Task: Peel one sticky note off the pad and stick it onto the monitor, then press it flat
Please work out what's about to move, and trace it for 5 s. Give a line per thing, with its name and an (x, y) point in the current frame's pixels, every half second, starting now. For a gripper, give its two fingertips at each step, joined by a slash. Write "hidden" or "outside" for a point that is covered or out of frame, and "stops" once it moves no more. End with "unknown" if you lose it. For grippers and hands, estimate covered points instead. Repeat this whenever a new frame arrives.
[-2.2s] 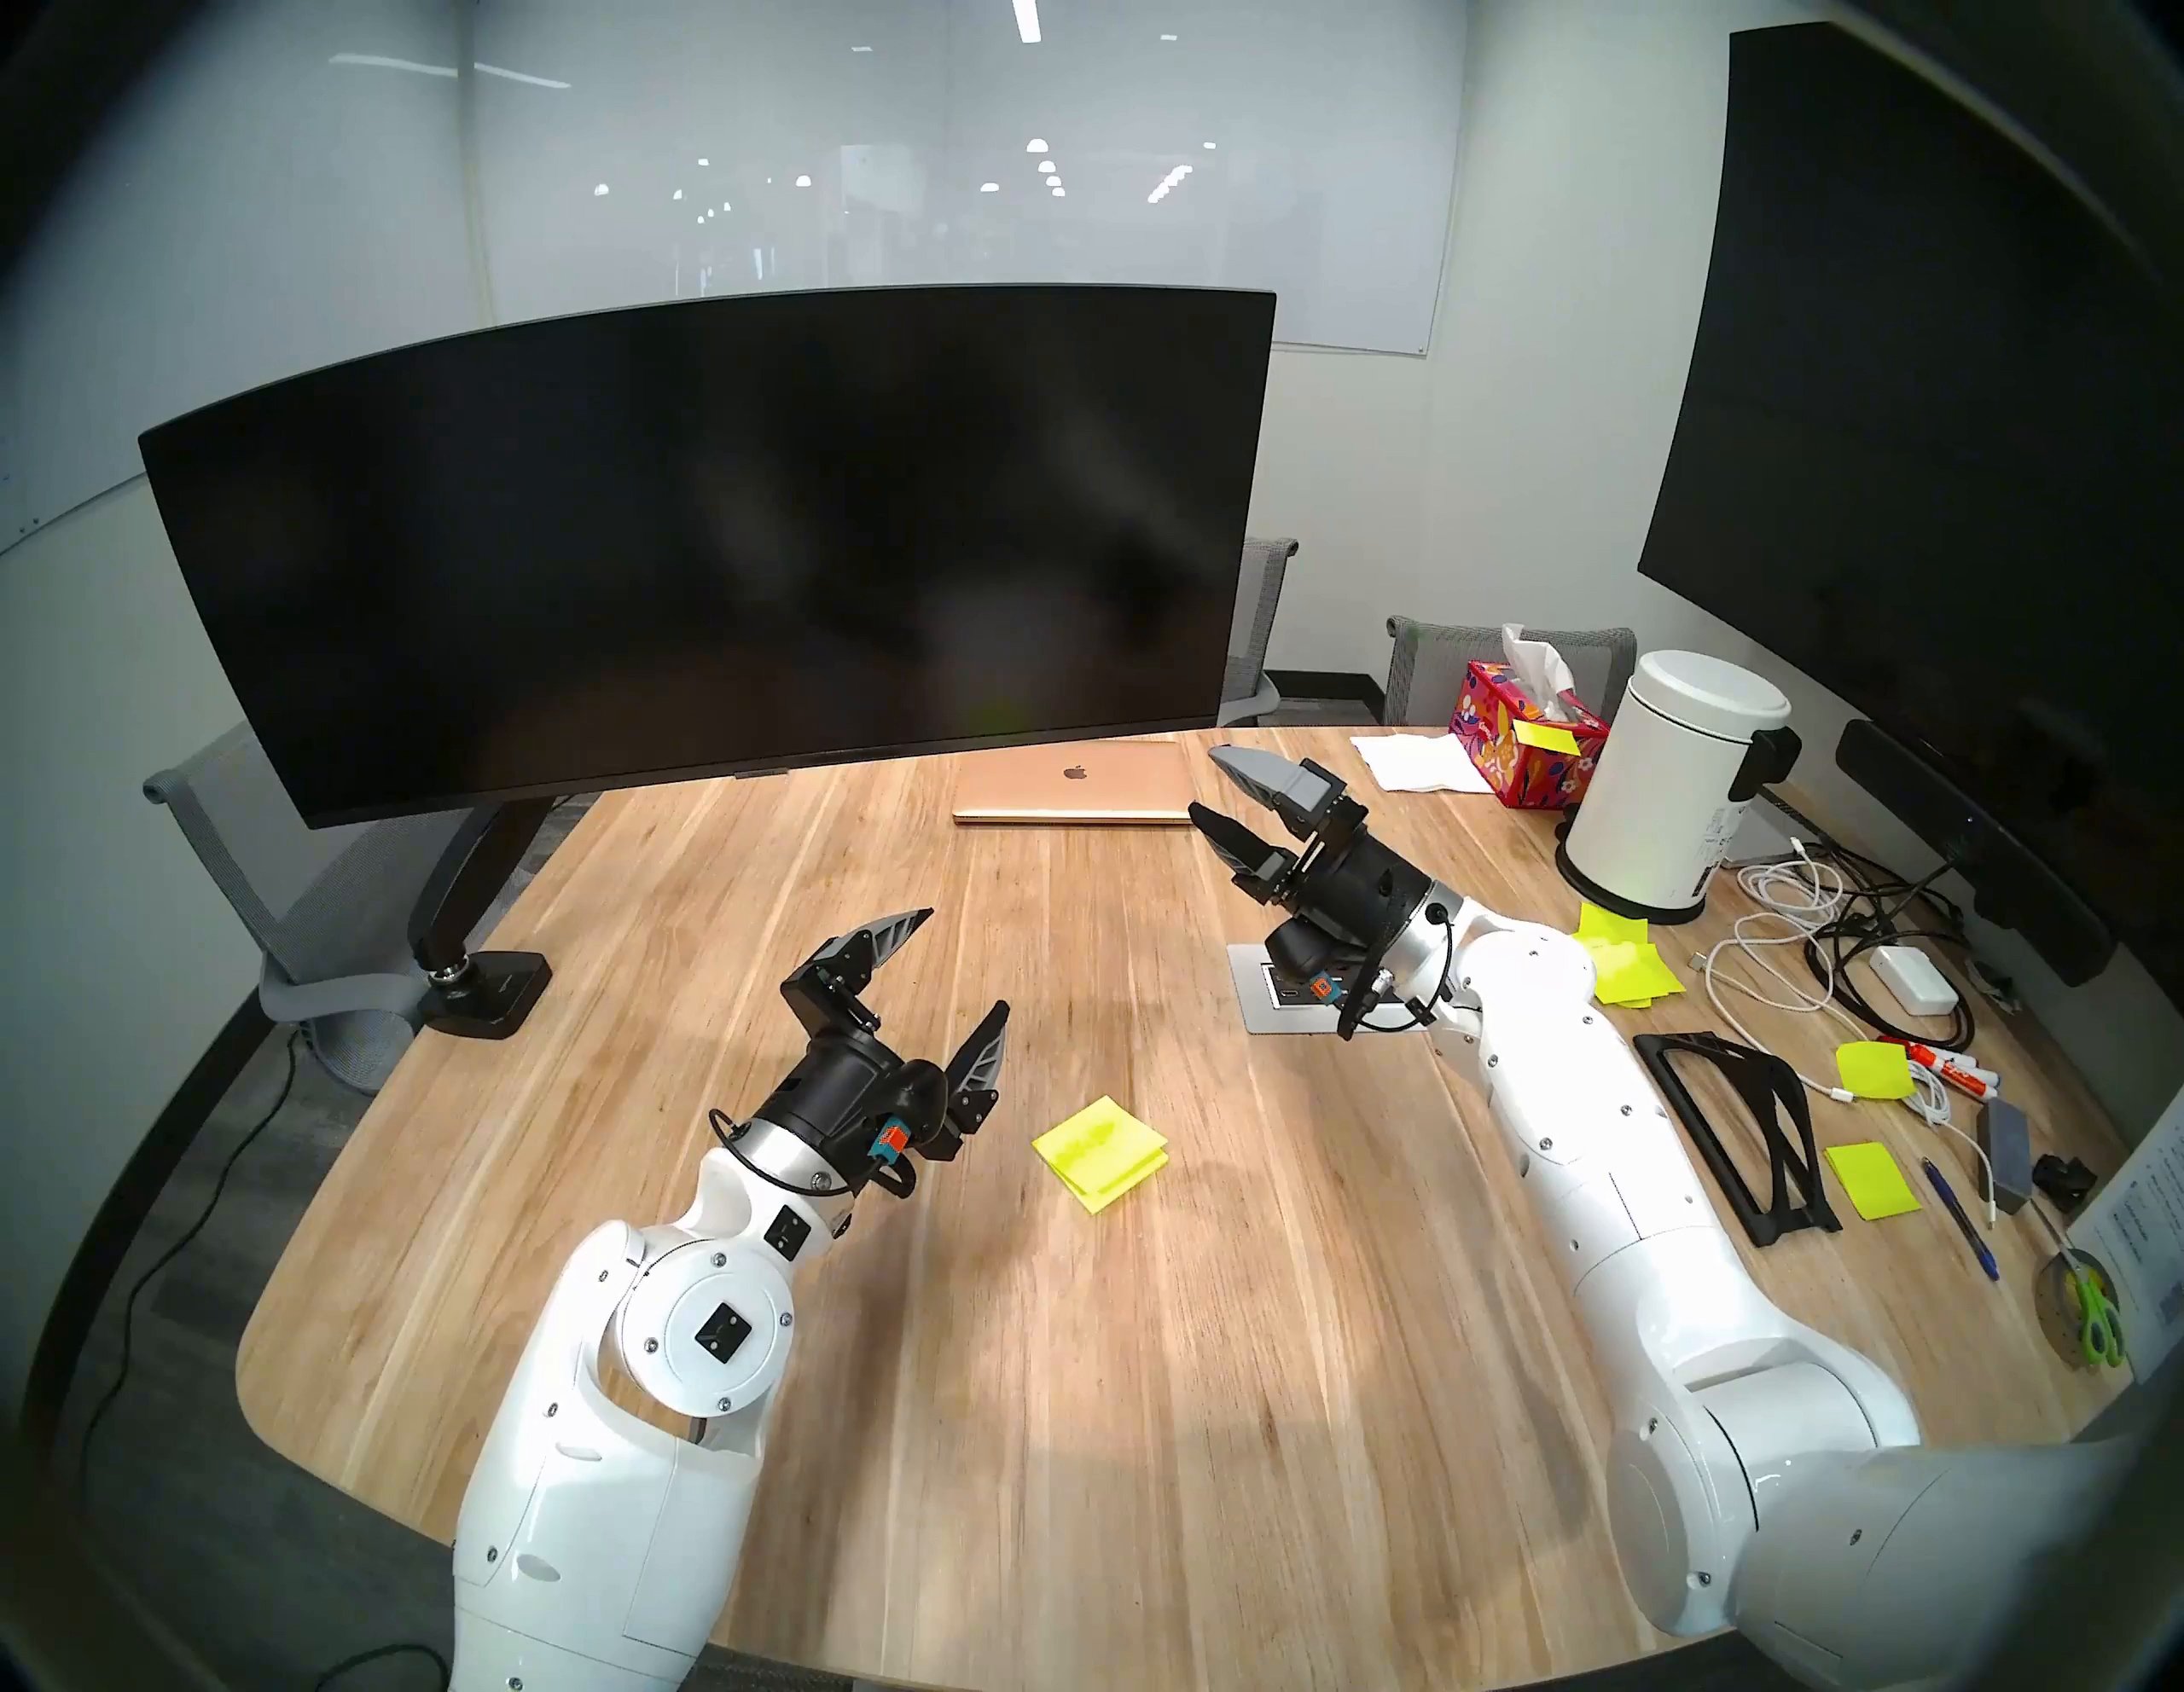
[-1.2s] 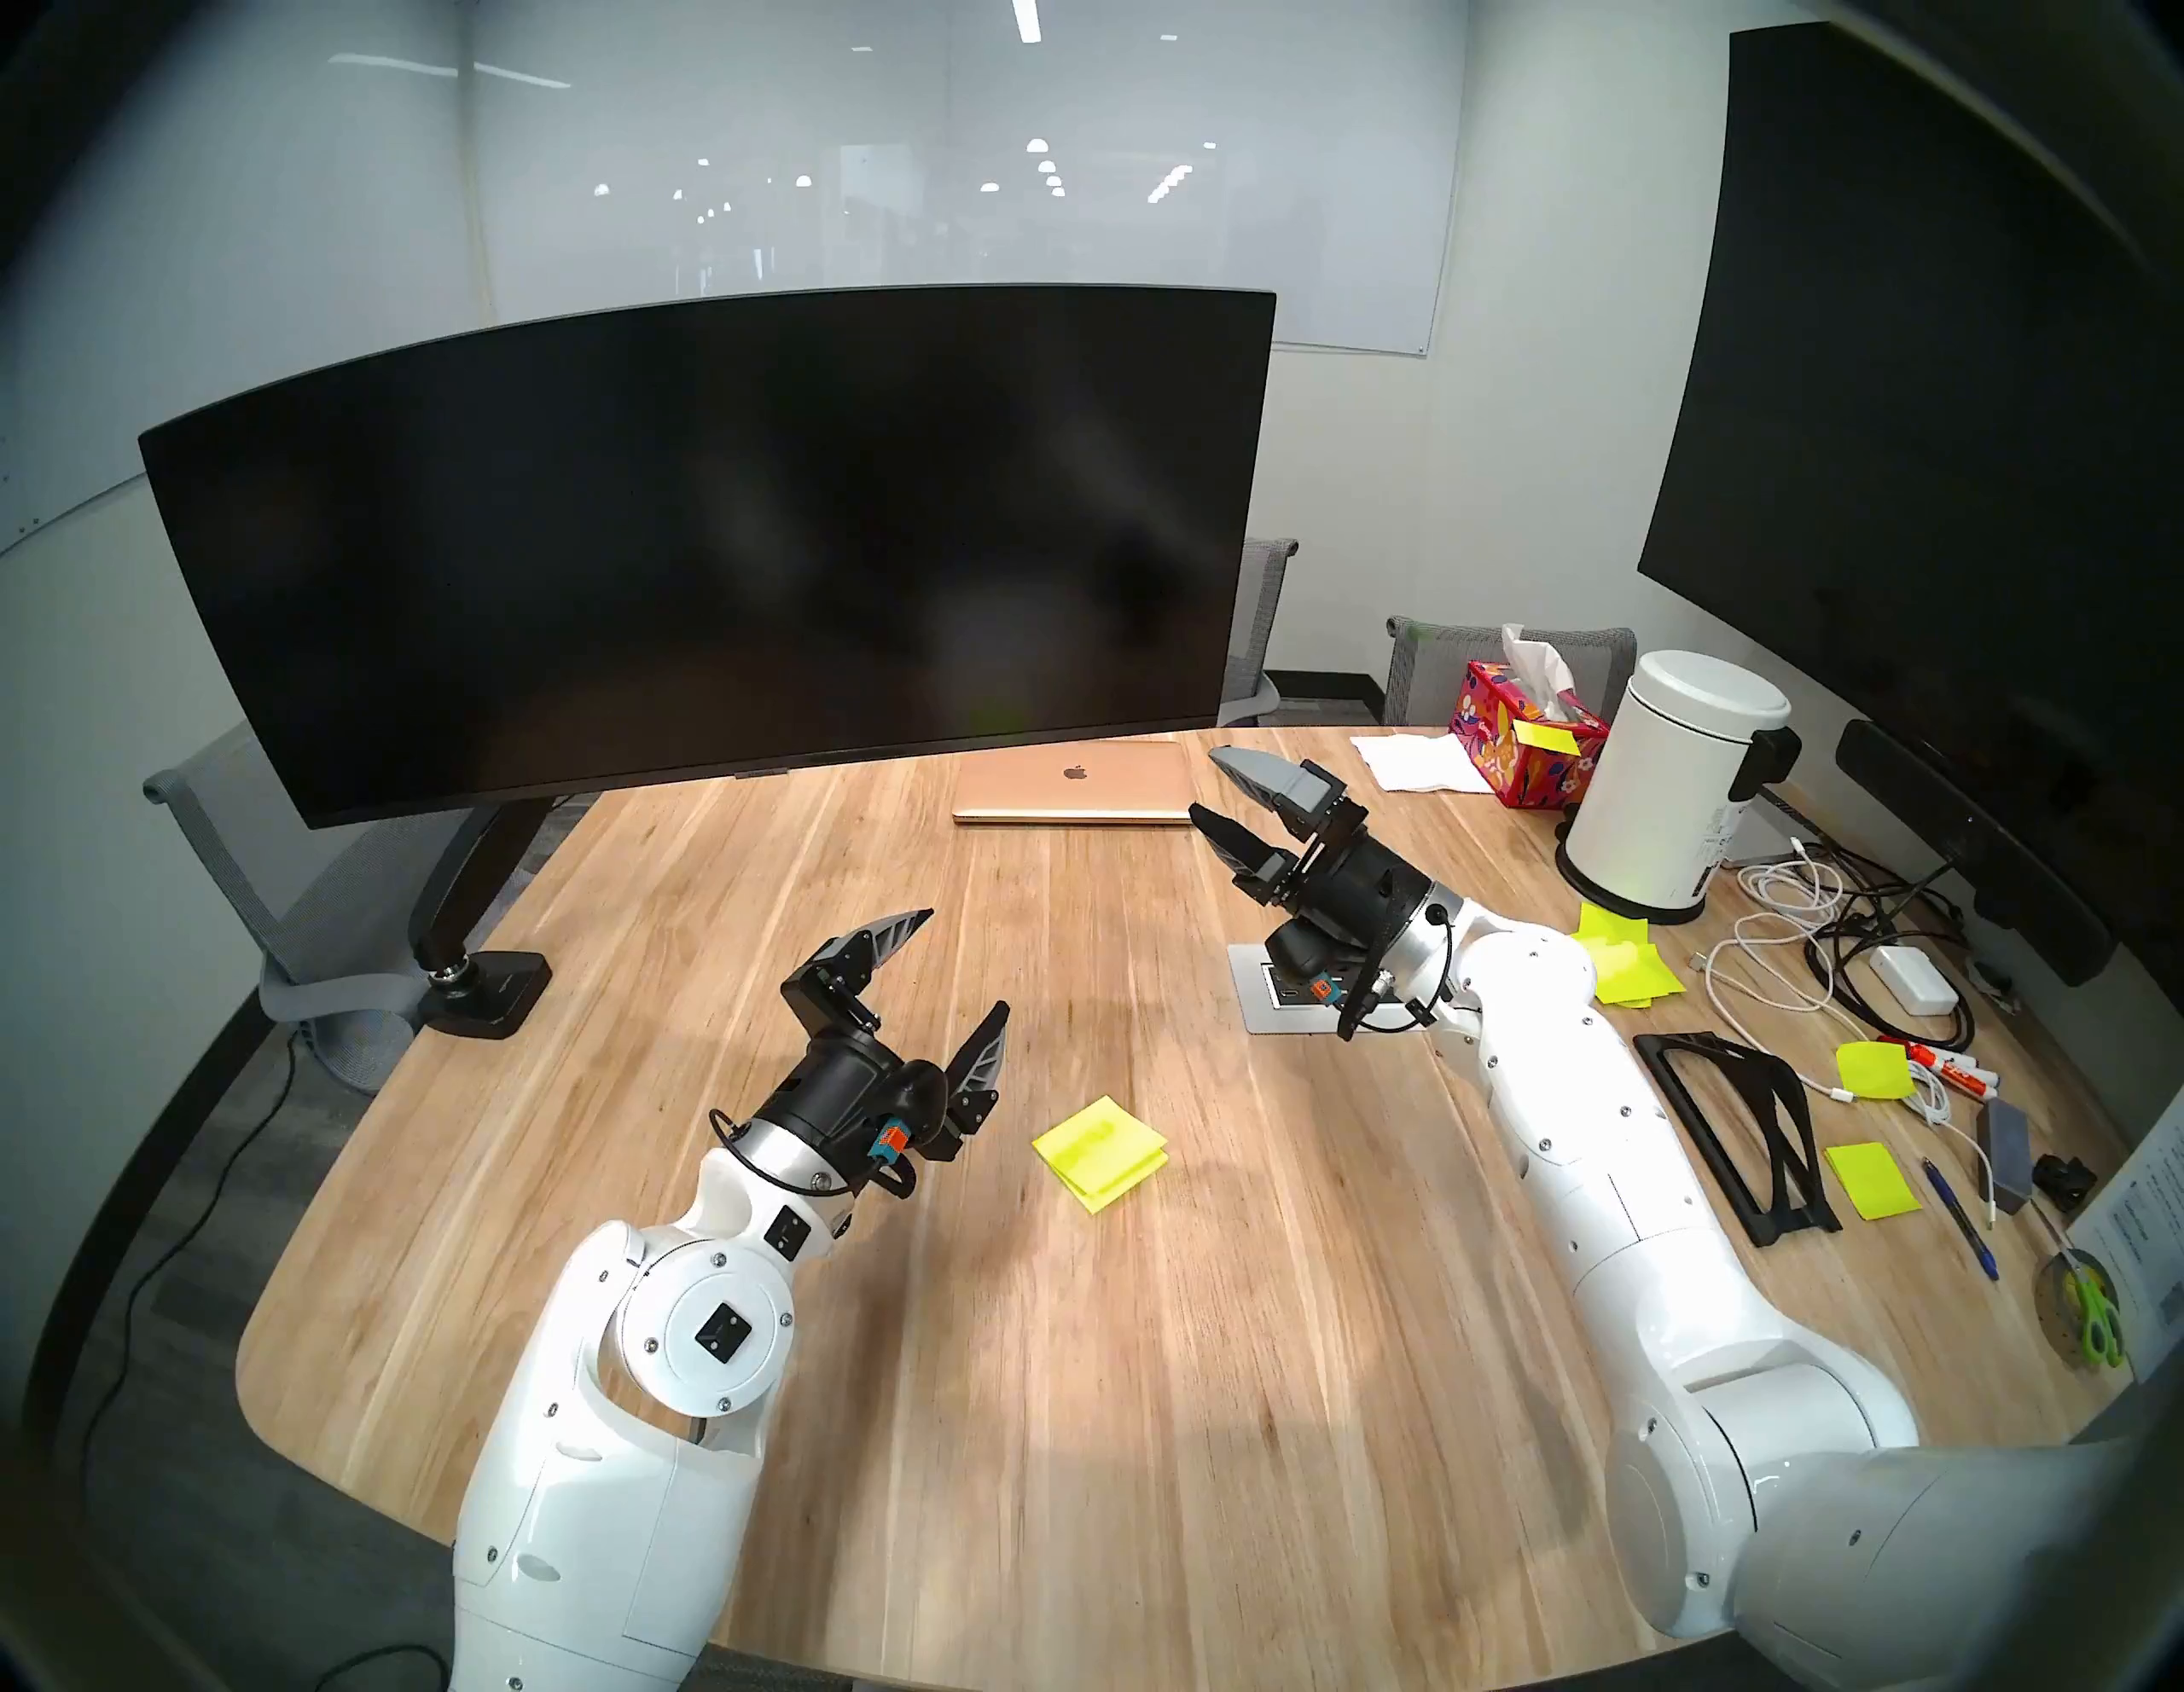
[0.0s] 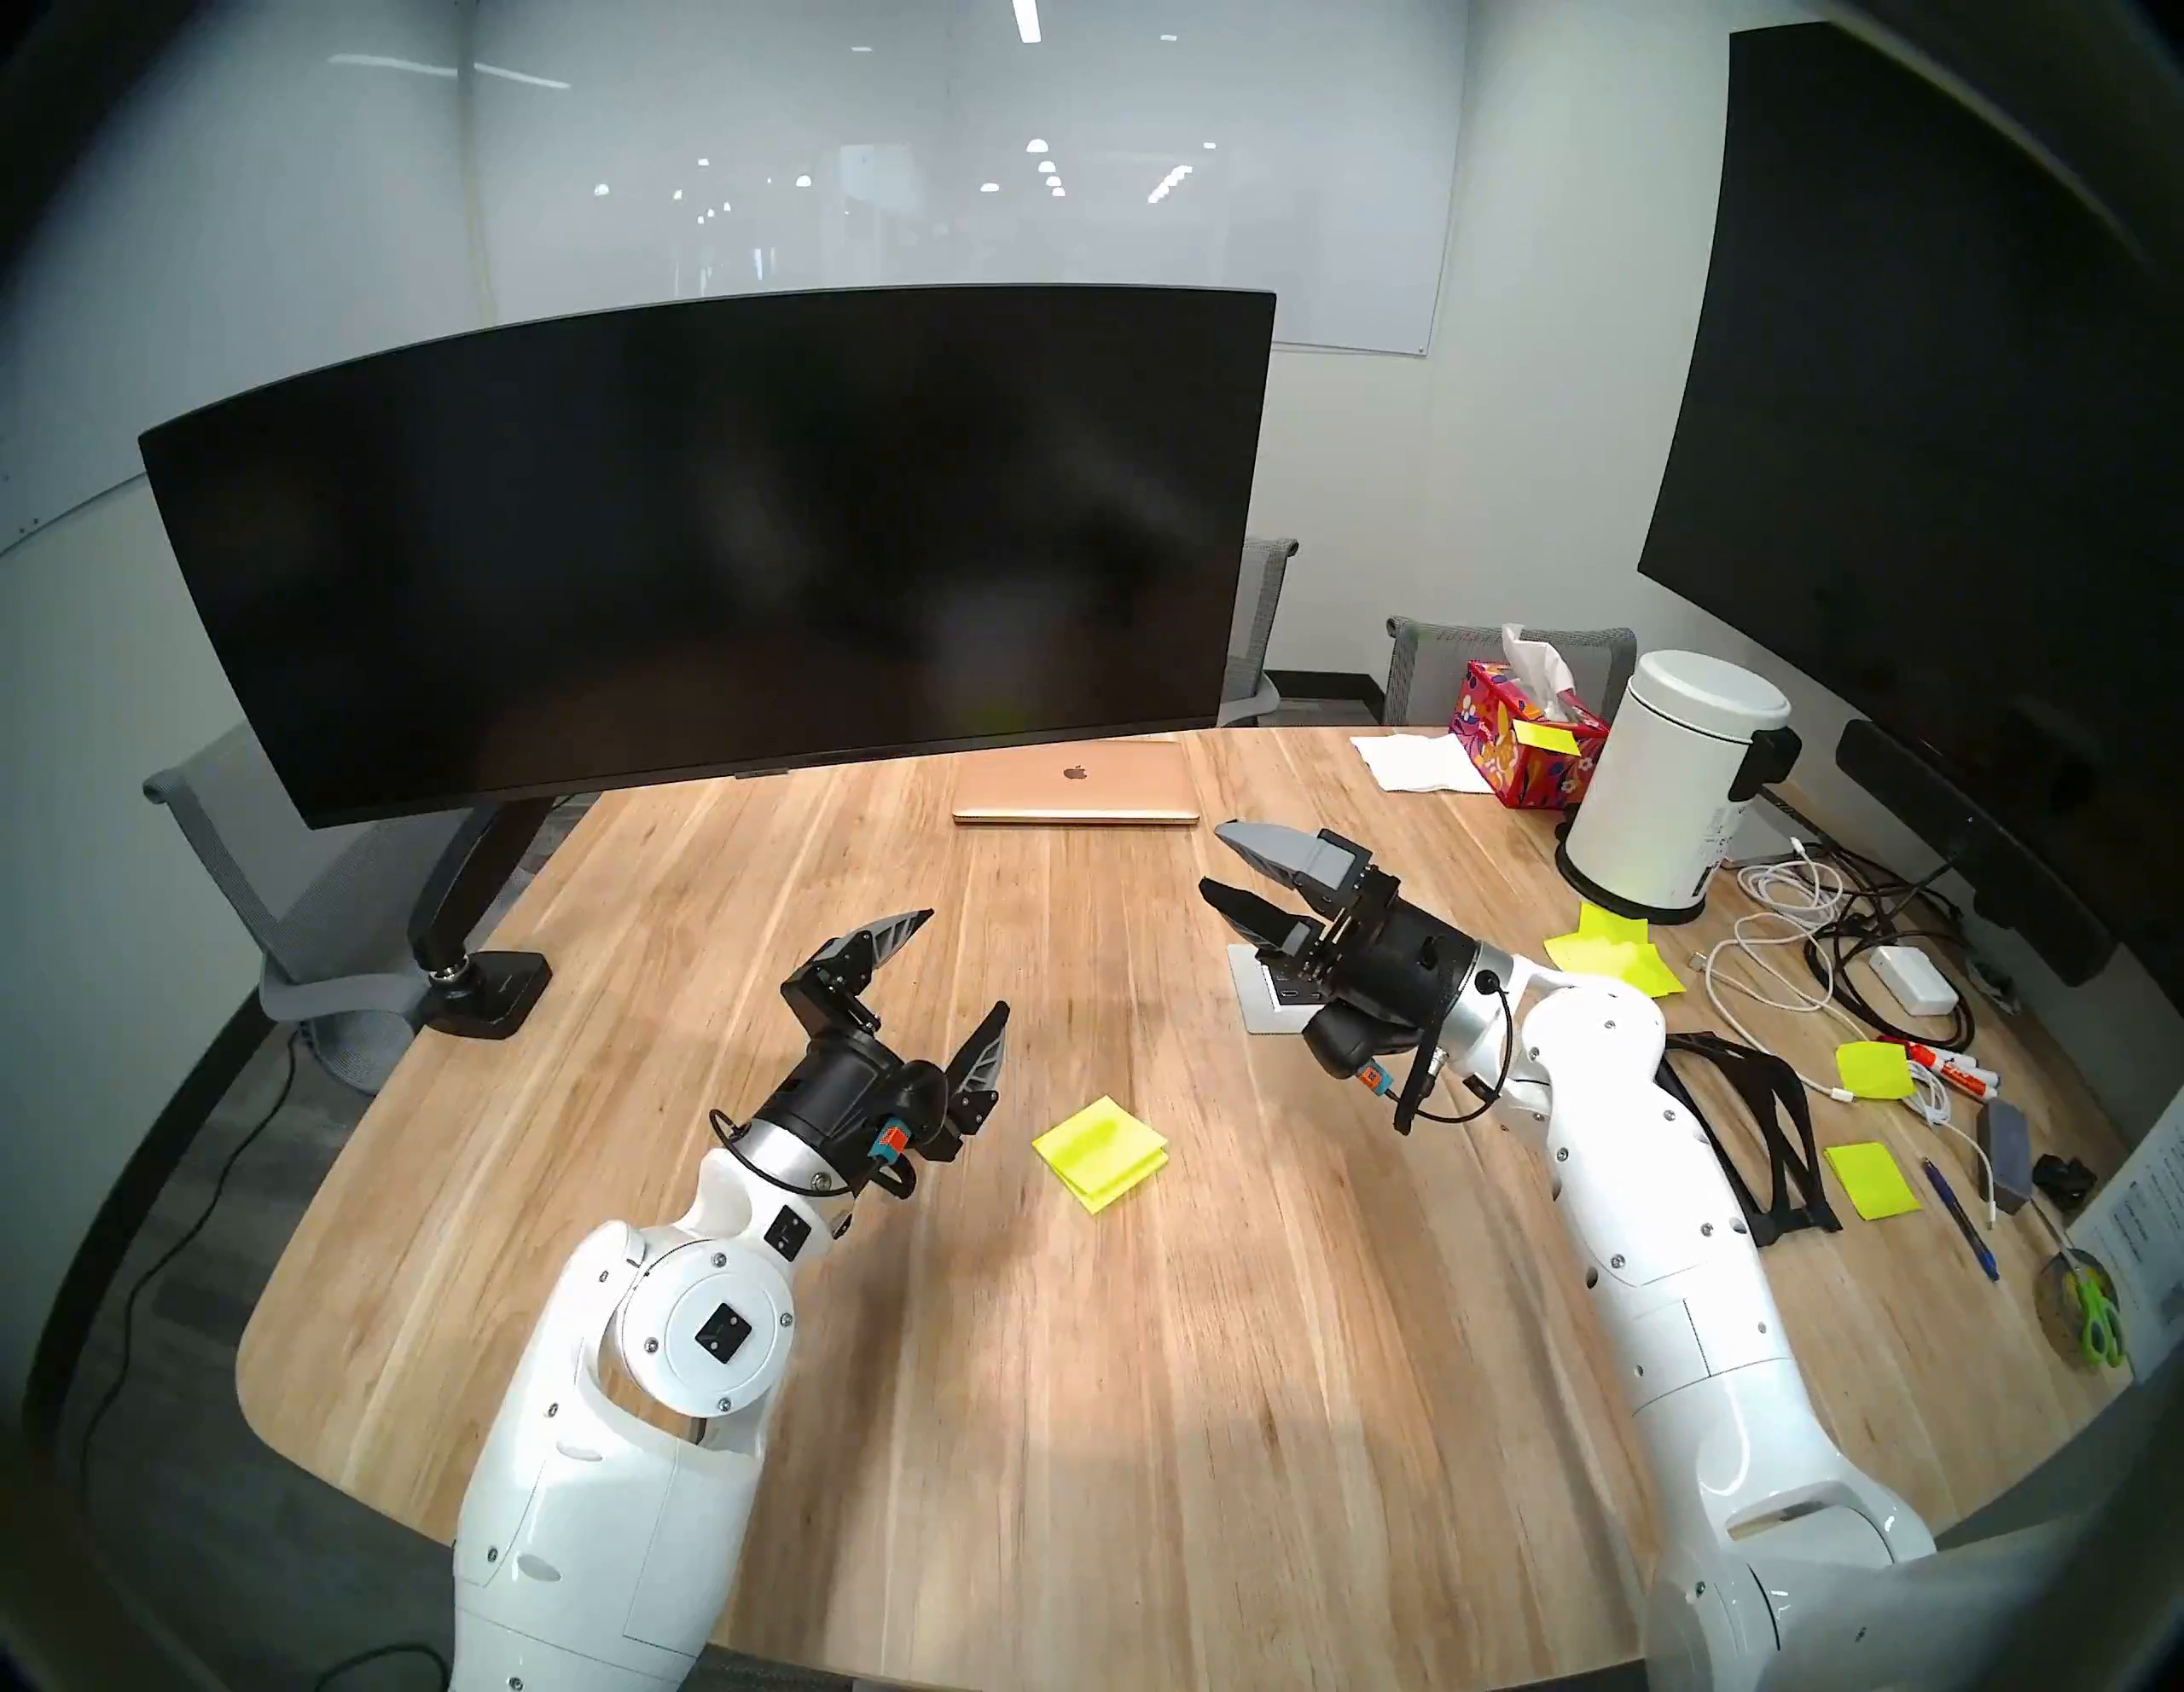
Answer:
robot's left gripper: (936, 911)/(1003, 999) (936, 912)/(1004, 999) (922, 910)/(991, 997) (888, 914)/(959, 999) (870, 921)/(941, 1006) (840, 944)/(913, 1029) (756, 962)/(833, 1041) (747, 931)/(826, 1008) (710, 943)/(794, 1018) (712, 961)/(795, 1037) (741, 961)/(821, 1039)
robot's right gripper: (1218, 825)/(1205, 876) (1241, 843)/(1228, 900) (1242, 832)/(1227, 893) (1229, 852)/(1224, 915) (1230, 859)/(1227, 924) (1161, 878)/(1172, 945) (1073, 885)/(1100, 952) (1077, 884)/(1108, 956) (1021, 935)/(1060, 1008) (1050, 978)/(1083, 1059) (1061, 986)/(1091, 1078)

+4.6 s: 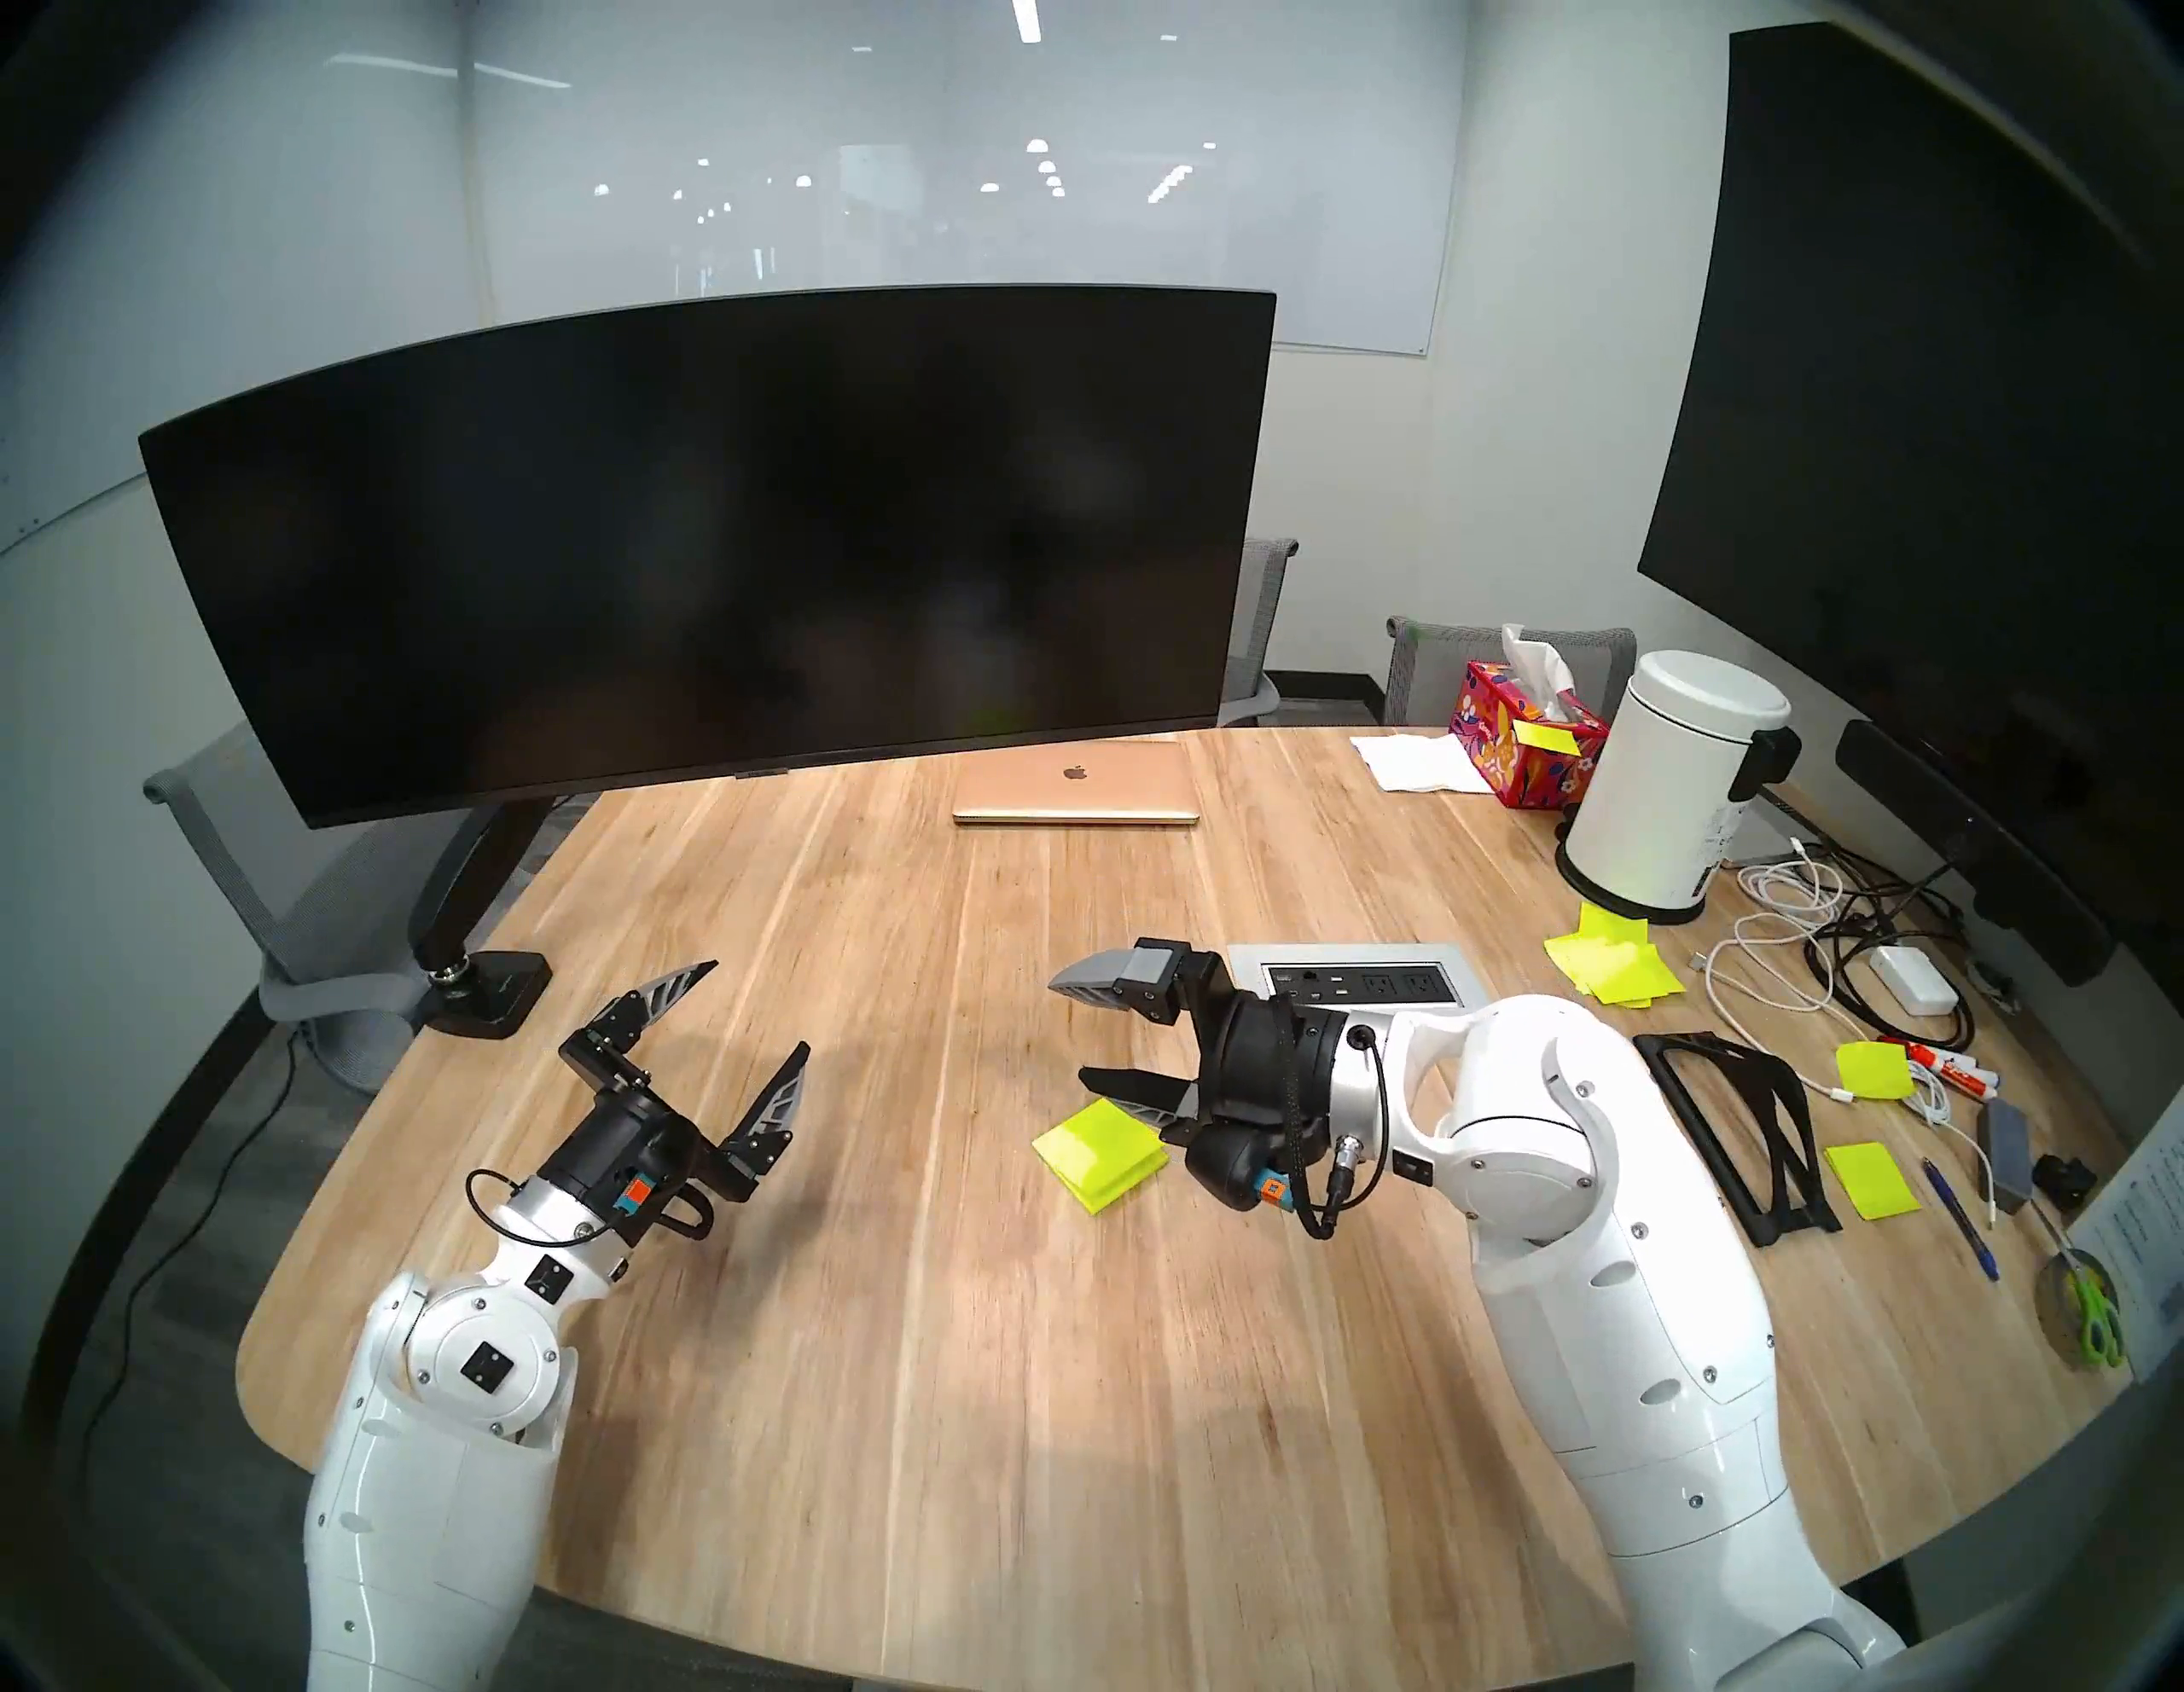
robot's right gripper: (1054, 980)/(1086, 1064) (1062, 990)/(1094, 1085) (1063, 1025)/(1099, 1124) (1066, 1020)/(1104, 1121) (1083, 1022)/(1120, 1121) (1092, 1020)/(1129, 1118) (1091, 1020)/(1127, 1119) (1092, 1026)/(1130, 1125) (1091, 1034)/(1131, 1135) (1094, 1086)/(1141, 1188) (1103, 1107)/(1147, 1205)

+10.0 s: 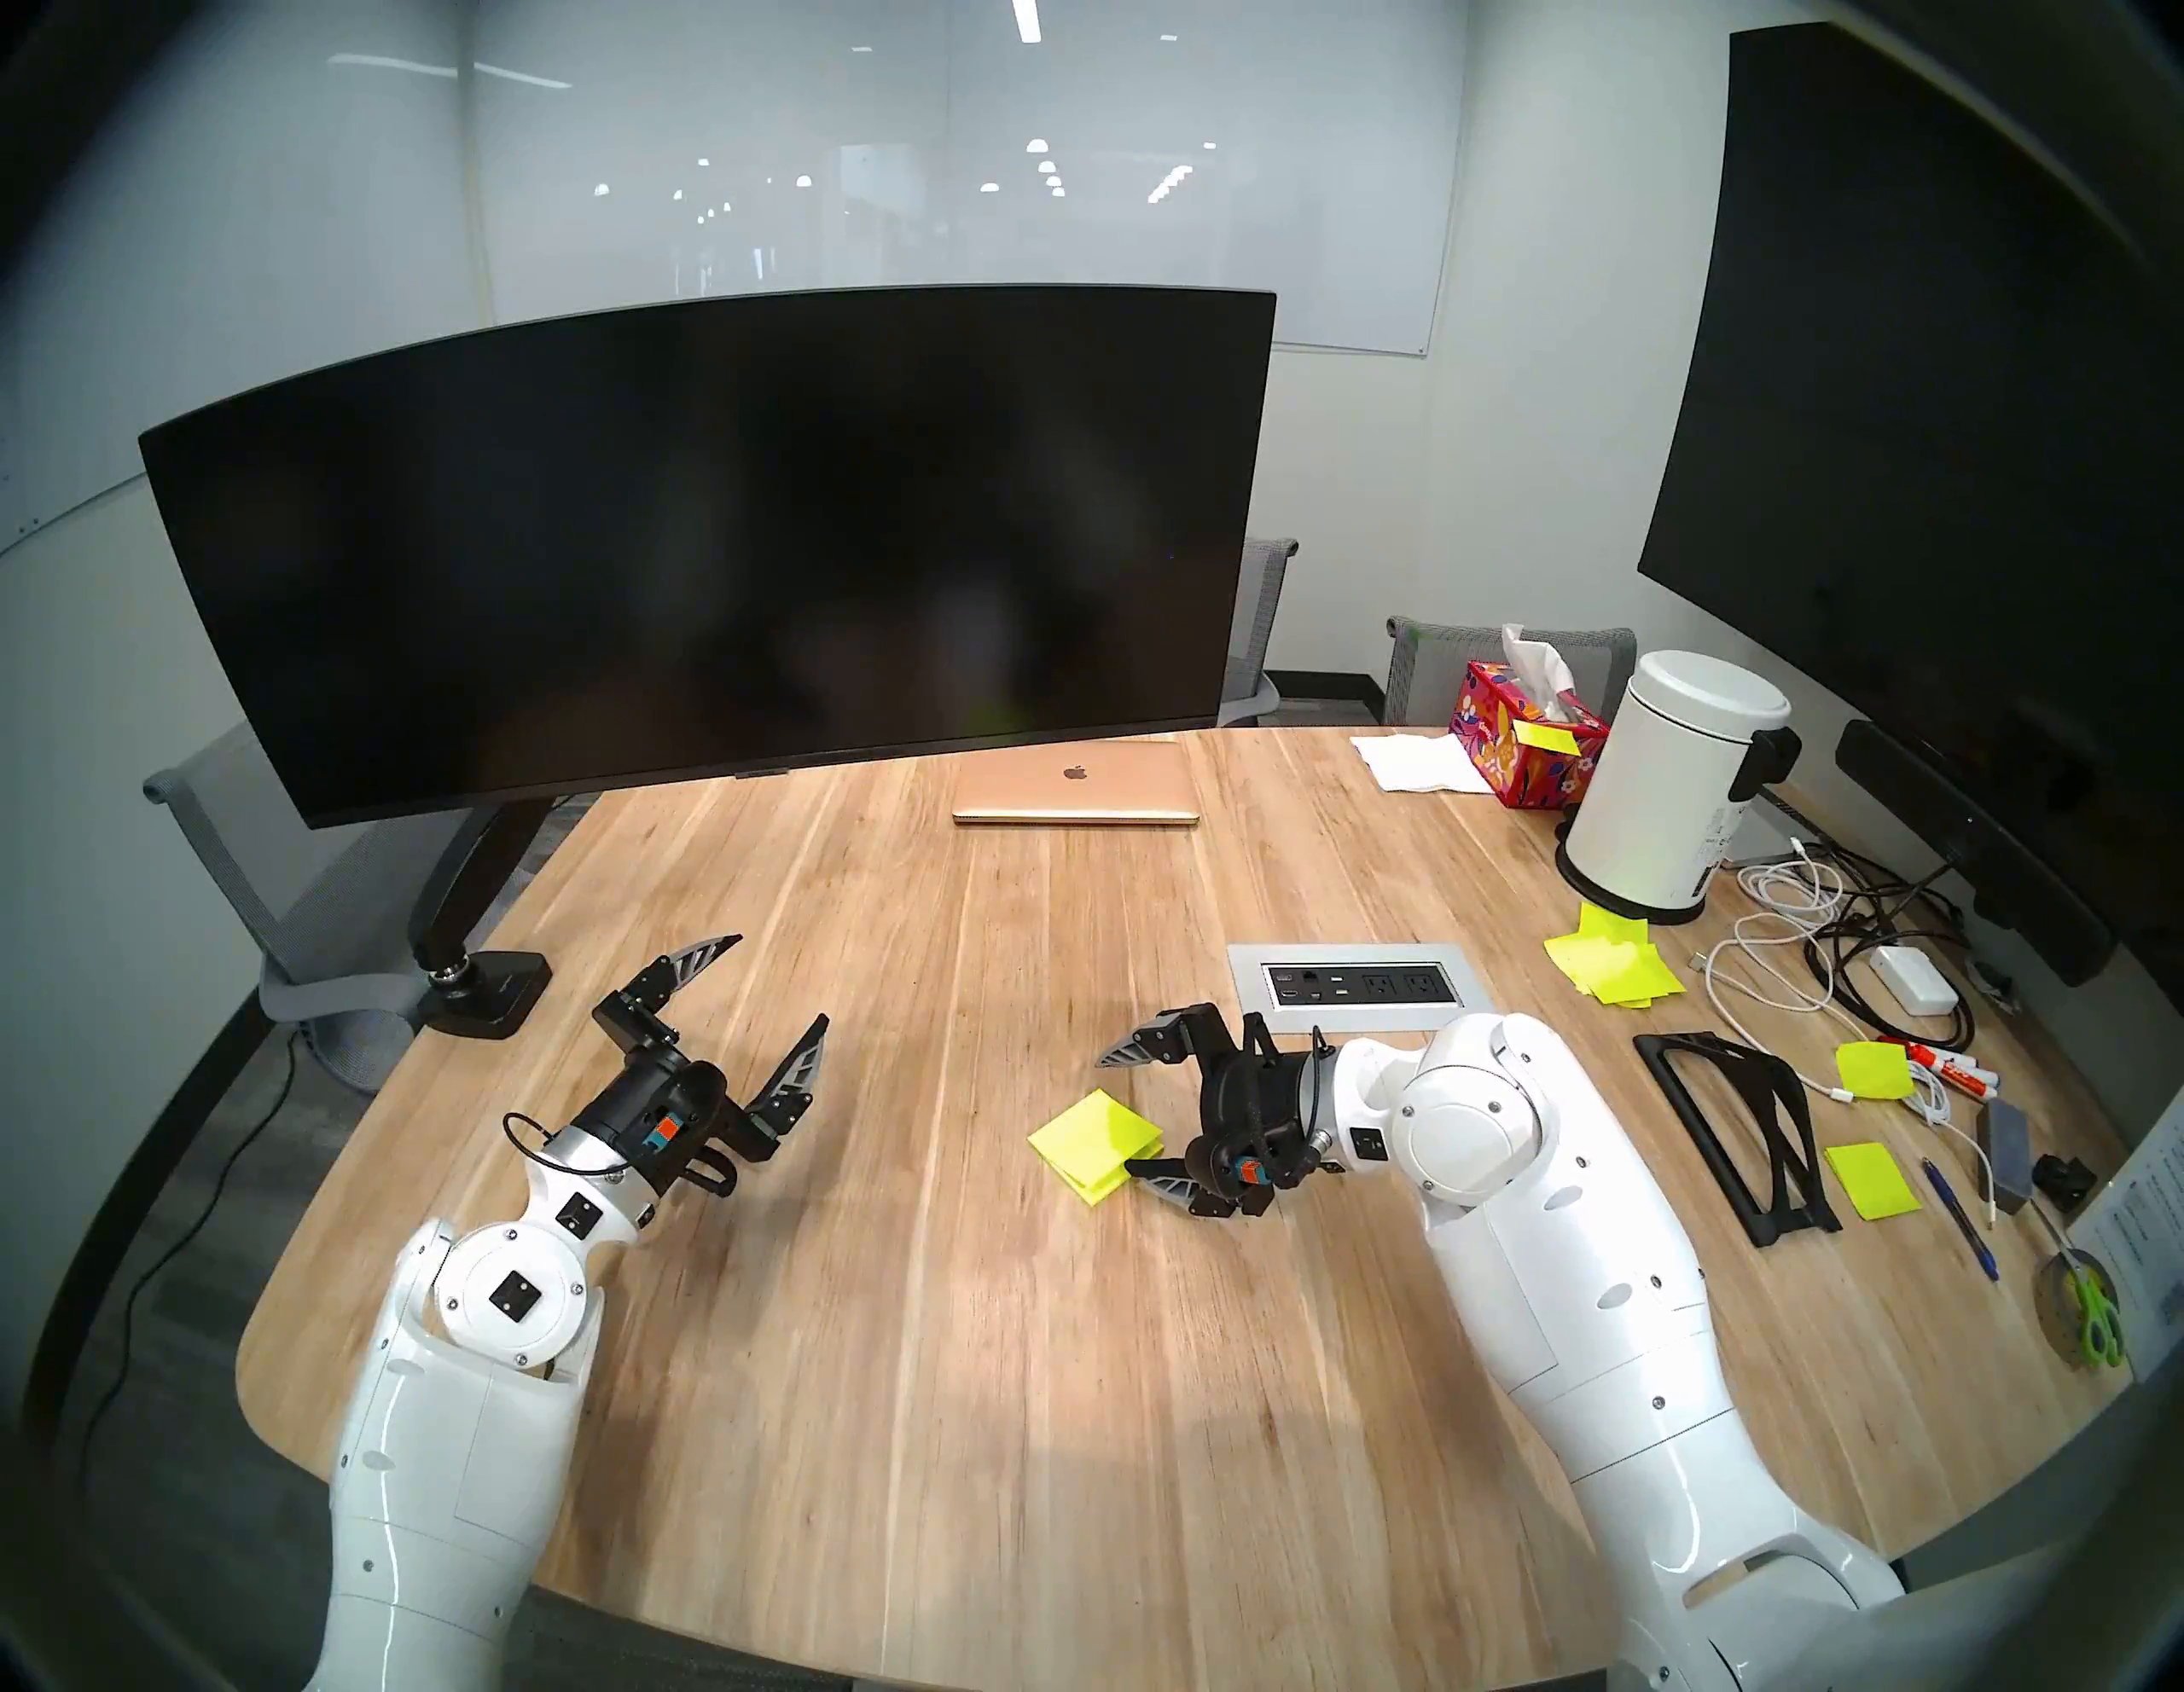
robot's left gripper: (744, 936)/(821, 1011) (744, 936)/(821, 1011) (744, 935)/(821, 1011) (744, 935)/(821, 1011) (744, 935)/(821, 1011) (744, 935)/(821, 1011) (744, 935)/(821, 1011) (744, 935)/(821, 1011) (744, 935)/(821, 1010) (760, 945)/(836, 1026) (780, 964)/(851, 1051)
robot's right gripper: (1099, 1062)/(1131, 1156) (1071, 1062)/(1104, 1154) (1085, 1037)/(1113, 1131) (1076, 1044)/(1104, 1137) (1071, 1043)/(1098, 1136) (1071, 1048)/(1099, 1141) (1070, 1056)/(1094, 1138) (1079, 1098)/(1080, 1101) (1087, 1117)/(1088, 1120) stops

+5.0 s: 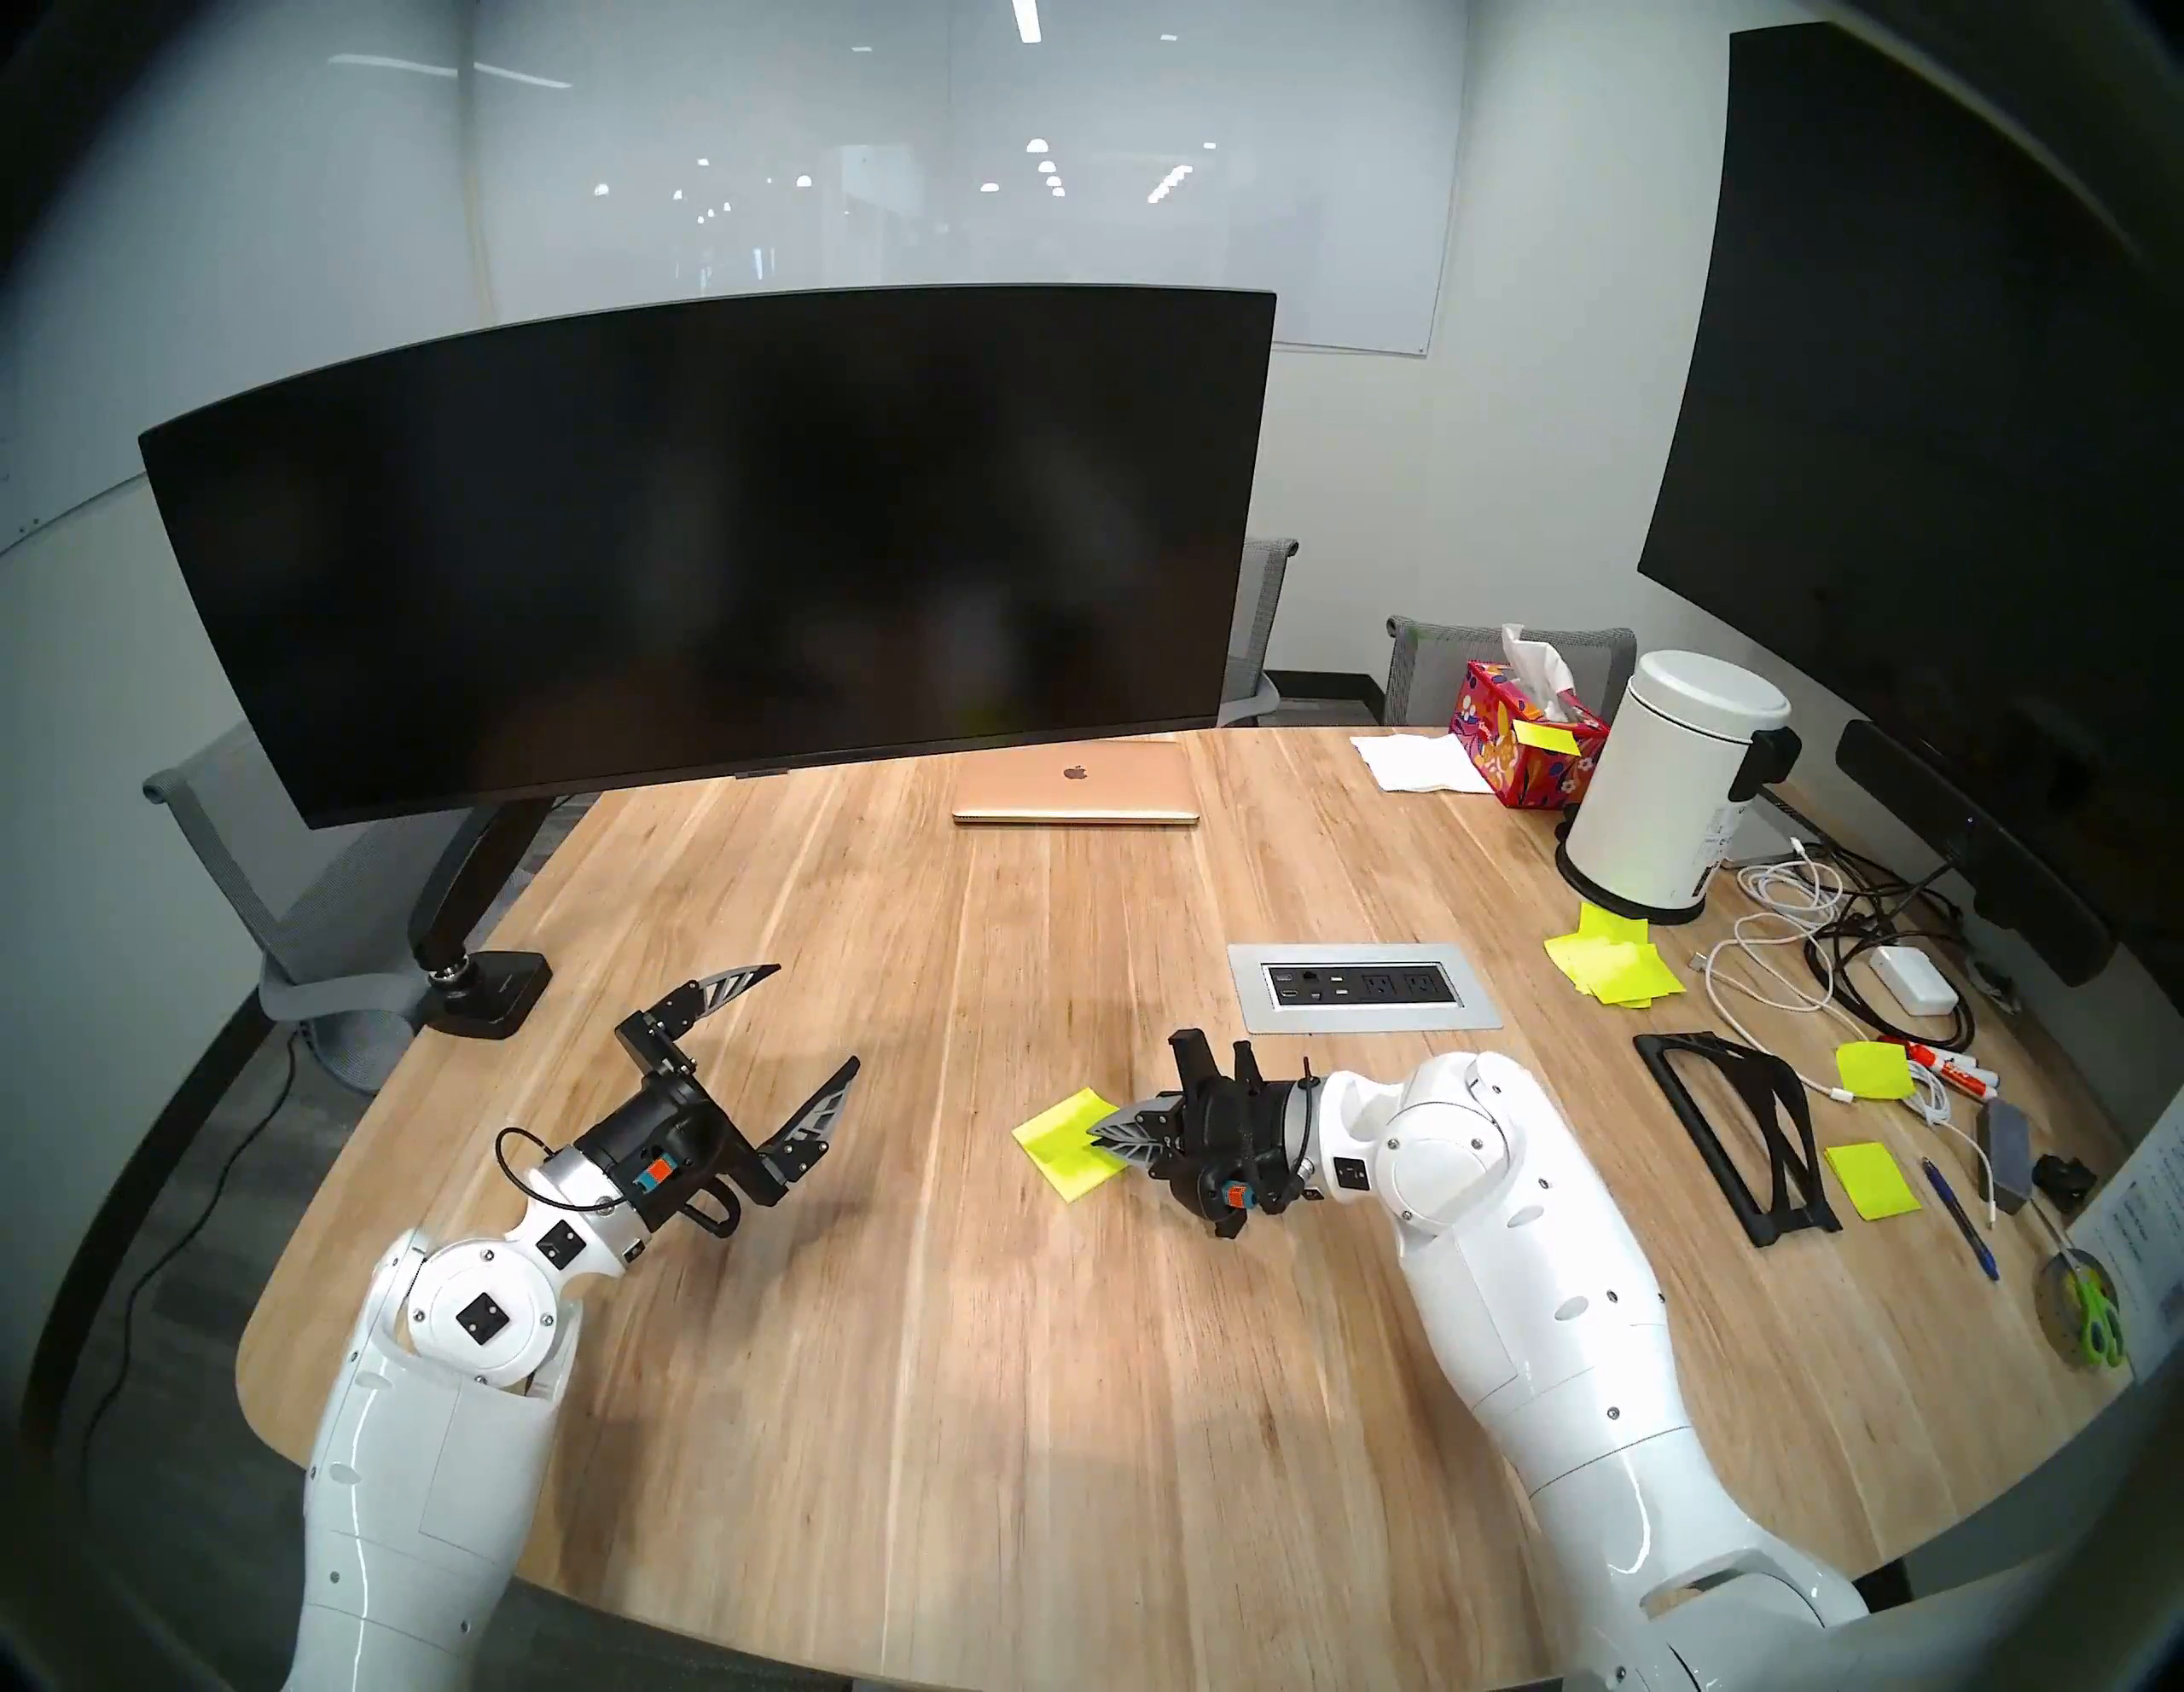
robot's left gripper: (780, 964)/(851, 1051) (807, 989)/(873, 1083) (823, 1013)/(882, 1119) (871, 1046)/(922, 1161) (915, 1124)/(917, 1128) (932, 1154)/(934, 1158) (955, 1177)/(956, 1181) (961, 1185)/(962, 1189) (983, 1196)/(984, 1200) stops

